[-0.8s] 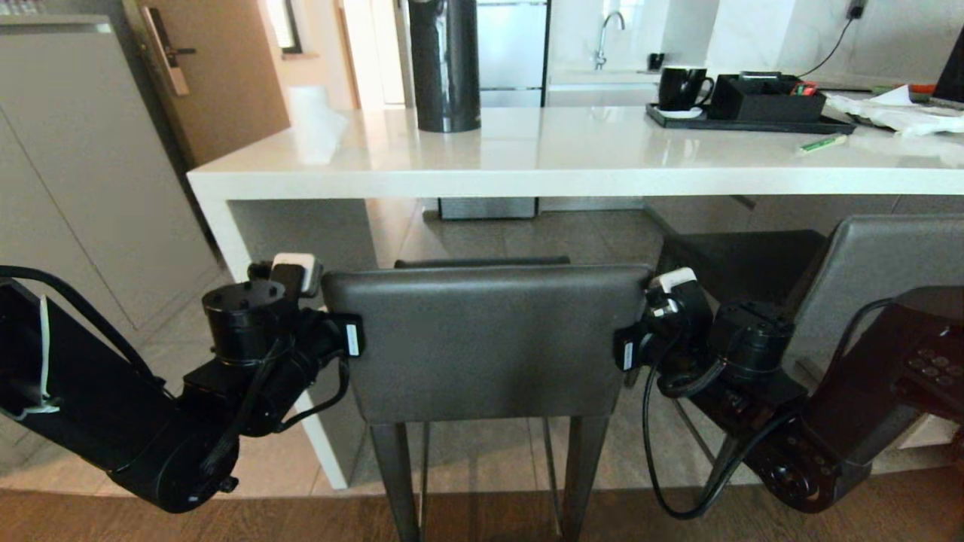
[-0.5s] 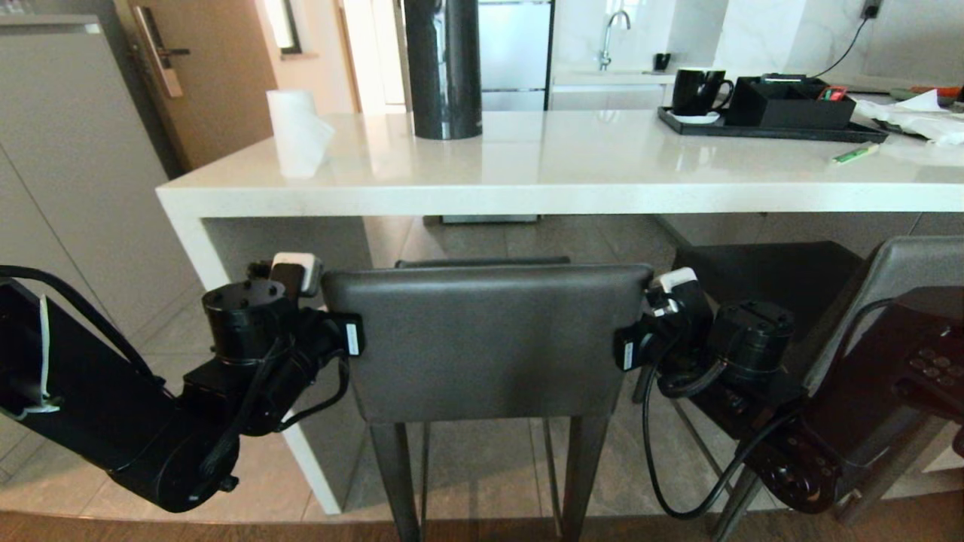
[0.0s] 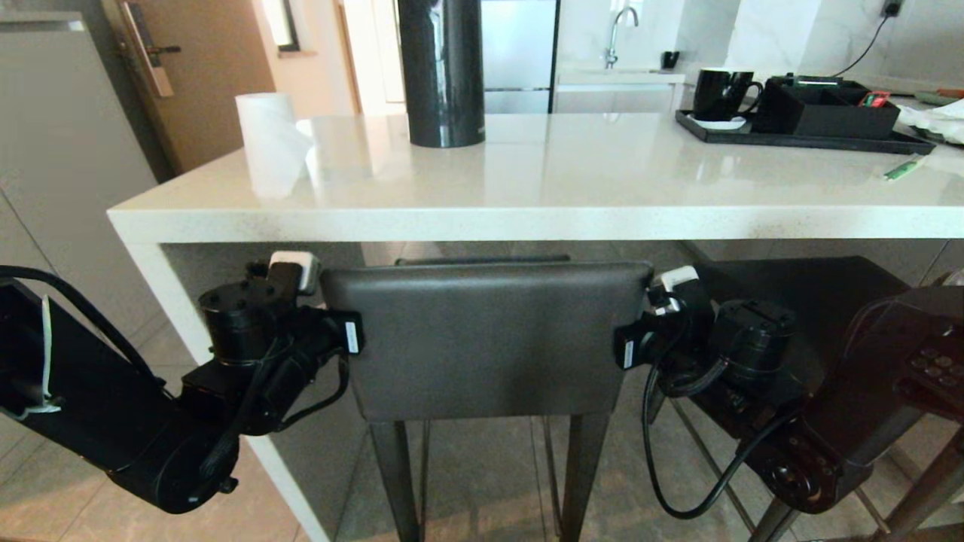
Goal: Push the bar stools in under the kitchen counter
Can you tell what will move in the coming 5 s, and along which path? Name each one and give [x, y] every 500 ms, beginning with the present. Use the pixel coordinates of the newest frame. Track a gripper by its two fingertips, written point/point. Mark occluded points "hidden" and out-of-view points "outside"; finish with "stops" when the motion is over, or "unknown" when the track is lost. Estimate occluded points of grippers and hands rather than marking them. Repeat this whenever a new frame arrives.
robot's left gripper: [367, 296]/[369, 296] [357, 297]/[359, 297] [315, 298]/[318, 298] [238, 279]/[241, 279] [14, 294]/[18, 294] outside outside outside outside stops
robot's right gripper: [604, 299]/[606, 298] [616, 297]/[617, 296] [668, 291]/[670, 290] [743, 292]/[746, 292] [907, 288]/[911, 287] outside outside outside outside outside outside

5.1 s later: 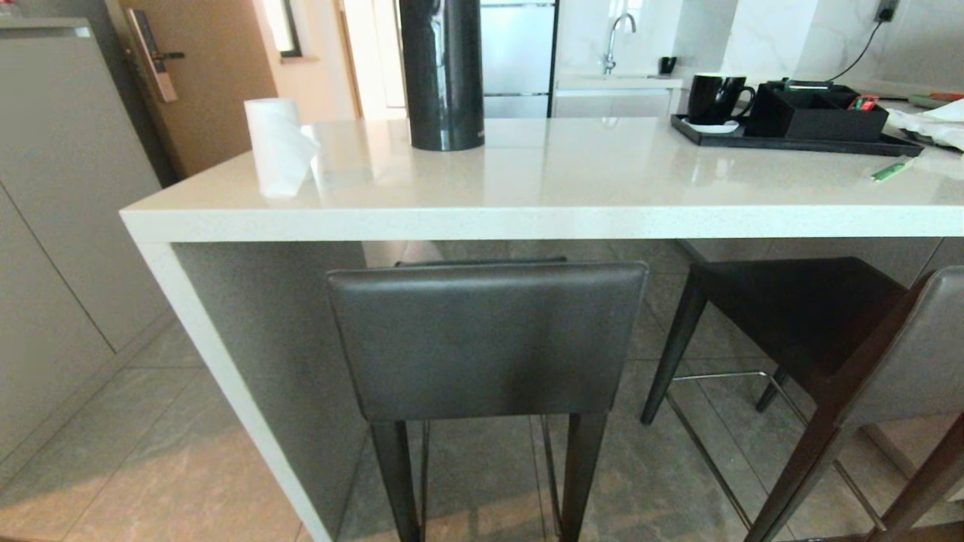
dark gray leather bar stool: [487, 376] [486, 374] [484, 345] [482, 332] [446, 332] [398, 333] [348, 332] [332, 344] [340, 360] [345, 369] [345, 369]

